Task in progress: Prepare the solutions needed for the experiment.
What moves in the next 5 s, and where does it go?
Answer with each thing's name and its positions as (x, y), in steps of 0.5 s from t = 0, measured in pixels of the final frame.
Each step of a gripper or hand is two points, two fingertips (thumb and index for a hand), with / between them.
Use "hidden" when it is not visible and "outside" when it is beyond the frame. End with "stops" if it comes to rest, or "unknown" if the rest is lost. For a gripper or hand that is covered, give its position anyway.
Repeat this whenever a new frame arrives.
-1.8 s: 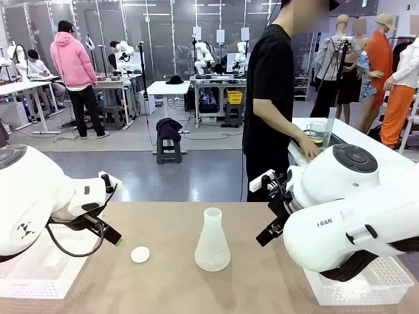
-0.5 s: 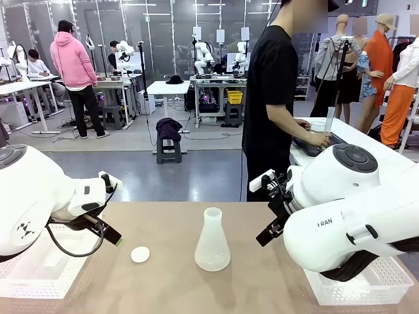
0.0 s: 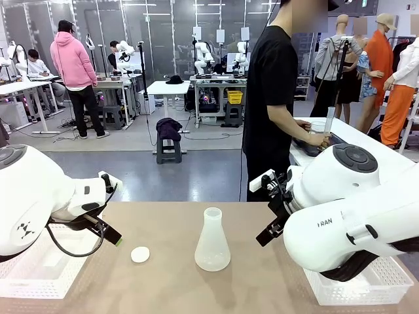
plastic graduated cylinder: (328, 129) (328, 129) (328, 129) hidden hidden (305, 126) (259, 130) (218, 134) (198, 141) (190, 149) (181, 157)
clear plastic beaker: (318, 133) (318, 133) (318, 133) hidden hidden (313, 133) (287, 135) (255, 142) (240, 150) (238, 161) (236, 173)
hand on the left: (329, 135)/(329, 141) (329, 135)/(329, 141) (329, 135)/(329, 141) (329, 135)/(329, 141) (324, 132)/(325, 138) (307, 131)/(309, 136) (262, 133)/(263, 139) (221, 138)/(220, 144) (203, 144)/(199, 151) (195, 153)/(191, 160) (188, 162)/(182, 169)
hand on the right: (308, 123)/(311, 127) (308, 123)/(311, 127) (308, 123)/(311, 127) (308, 123)/(311, 127) (309, 122)/(312, 126) (305, 121)/(308, 124) (281, 123)/(286, 124) (255, 128)/(261, 131) (244, 134)/(251, 139) (243, 144)/(251, 150) (242, 153)/(251, 160)
robot's left gripper: (118, 243)/(97, 229) (118, 243)/(97, 229) (120, 235)/(98, 222) (125, 206)/(105, 202) (111, 191)/(100, 206) (108, 170)/(106, 199) (113, 163)/(117, 193) stops
robot's right gripper: (282, 226)/(261, 242) (282, 226)/(261, 242) (283, 226)/(260, 239) (283, 211)/(261, 211) (272, 216)/(256, 195) (263, 198)/(256, 165) (256, 203)/(251, 168) (257, 203)/(253, 168) (260, 193)/(257, 162) (262, 177)/(260, 169) (280, 174)/(276, 181)

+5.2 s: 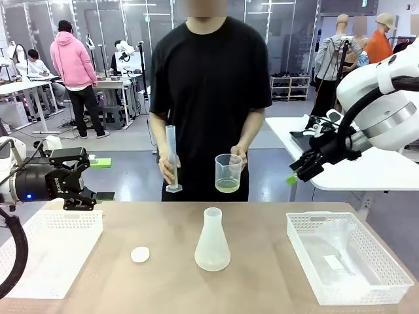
plastic graduated cylinder: (172, 160) (161, 165) (159, 168) (160, 169) (163, 169) (176, 167) (183, 167) (181, 169) (179, 170) (176, 171) (176, 172)
clear plastic beaker: (228, 173) (222, 172) (225, 171) (226, 170) (227, 171) (234, 175) (242, 179) (239, 178) (236, 176) (232, 176) (232, 175)
hand on the left: (179, 165)/(174, 171) (169, 170)/(164, 176) (167, 172)/(162, 179) (169, 173)/(163, 180) (171, 173)/(166, 179) (184, 172)/(179, 179) (191, 173)/(185, 179) (189, 172)/(185, 181) (187, 172)/(184, 182) (184, 173)/(180, 183) (184, 173)/(180, 183)
hand on the right: (234, 153)/(243, 160) (226, 151)/(235, 158) (226, 149)/(235, 155) (228, 148)/(236, 155) (228, 150)/(237, 156) (238, 153)/(246, 159) (246, 158)/(255, 164) (242, 156)/(251, 162) (238, 154)/(247, 160) stops
robot's right gripper: (291, 170)/(287, 182) (295, 170)/(291, 184) (294, 170)/(291, 183) (300, 173)/(297, 188) (339, 180)/(343, 202) (336, 182)/(343, 205) (337, 186)/(345, 208) (339, 199)/(353, 219) (332, 210)/(346, 229) (332, 219)/(346, 237) (331, 226)/(346, 244)

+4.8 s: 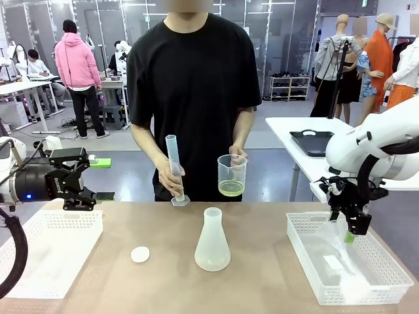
translucent plastic funnel: (336, 240) (336, 240) (336, 240) (335, 236) (335, 229) (333, 202) (332, 164) (332, 155) (328, 153) (295, 145) (260, 146)
robot's right gripper: (332, 224)/(346, 242) (332, 224)/(345, 240) (332, 230)/(340, 238) (336, 234)/(337, 235) (338, 230)/(339, 231) (337, 207)/(338, 209) (338, 167)/(339, 169) (337, 162)/(338, 164) (338, 162)/(338, 164) (298, 151)/(299, 153) (252, 157)/(253, 159)

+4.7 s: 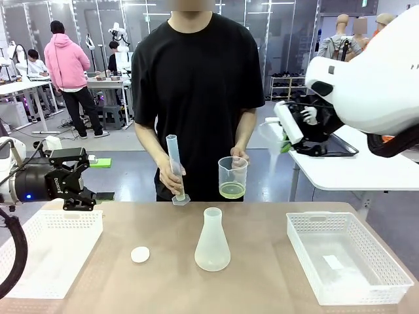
translucent plastic funnel: (274, 140) (250, 151) (226, 161) (213, 167) (213, 171) (213, 175) (213, 183) (214, 191) (213, 205) stops
robot's right gripper: (277, 150)/(278, 152) (240, 163)/(242, 165) (222, 175)/(224, 177) (222, 176)/(223, 178) (227, 184)/(228, 186) (222, 182)/(223, 184) (221, 189)/(222, 191) (221, 197)/(222, 199) (217, 192)/(225, 204) (216, 188)/(225, 201) (226, 190)/(236, 203)

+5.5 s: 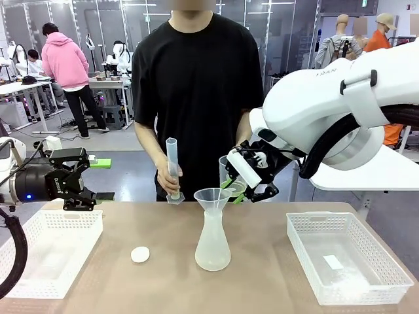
clear plastic beaker: (233, 176) (233, 176) (238, 166) (242, 168) (244, 170) (243, 171) (242, 172) (242, 173) (242, 172) (239, 172) (236, 172)
hand on the left: (181, 175)/(177, 183) (180, 174)/(175, 183) (171, 165)/(168, 179) (173, 169)/(166, 184) (175, 171)/(166, 186) (174, 170)/(165, 184) (173, 169)/(164, 182) (173, 168)/(164, 180) (174, 166)/(163, 179) (174, 164)/(162, 176) (177, 162)/(163, 173)
hand on the right: (236, 154)/(245, 160) (236, 154)/(245, 160) (240, 143)/(249, 147) (240, 142)/(249, 147) (236, 145)/(245, 150) (231, 149)/(239, 152) (227, 151)/(235, 153) (225, 151)/(233, 153) (222, 152)/(230, 153) (217, 154)/(224, 154) (214, 155)/(219, 155)
robot's right gripper: (225, 189)/(235, 202) (224, 189)/(234, 202) (239, 180)/(250, 194) (297, 179)/(306, 193) (306, 187)/(306, 195) (315, 191)/(310, 189) (306, 188)/(302, 184) (302, 188)/(300, 181) (302, 177)/(306, 164) stops

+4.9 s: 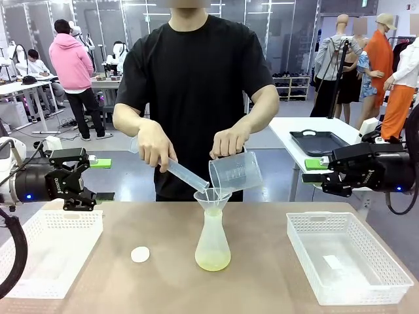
plastic graduated cylinder: (169, 166) (172, 171) (175, 161) (171, 165) (167, 165) (176, 167) (222, 157) (266, 172) (302, 204) (310, 210) (310, 210)
clear plastic beaker: (236, 173) (238, 170) (245, 150) (247, 160) (244, 163) (249, 165) (289, 173) (319, 194) (336, 223) (338, 231) (337, 232)
hand on the left: (177, 162)/(162, 172) (177, 166)/(167, 179) (174, 155)/(176, 169) (176, 164)/(172, 172) (173, 165)/(169, 171) (179, 164)/(178, 172) (227, 159)/(231, 169) (270, 172)/(275, 184) (302, 200)/(305, 211) (237, 188)/(239, 194) (173, 193)/(170, 198)
hand on the right: (212, 156)/(217, 156) (221, 147)/(228, 149) (244, 124)/(253, 129) (245, 138)/(254, 142) (239, 142)/(249, 146) (243, 144)/(252, 147) (281, 153)/(291, 156) (316, 173)/(327, 177) (343, 200)/(355, 206) (306, 183)/(316, 187) (258, 182)/(263, 186)
robot's right gripper: (301, 178)/(305, 164) (302, 178)/(305, 164) (302, 178)/(305, 164) (301, 178)/(305, 165) (301, 178)/(305, 165) (301, 178)/(305, 165) (281, 180)/(279, 170) (266, 184)/(257, 178) (259, 184)/(248, 180) (260, 184)/(250, 178) (256, 188)/(244, 182)

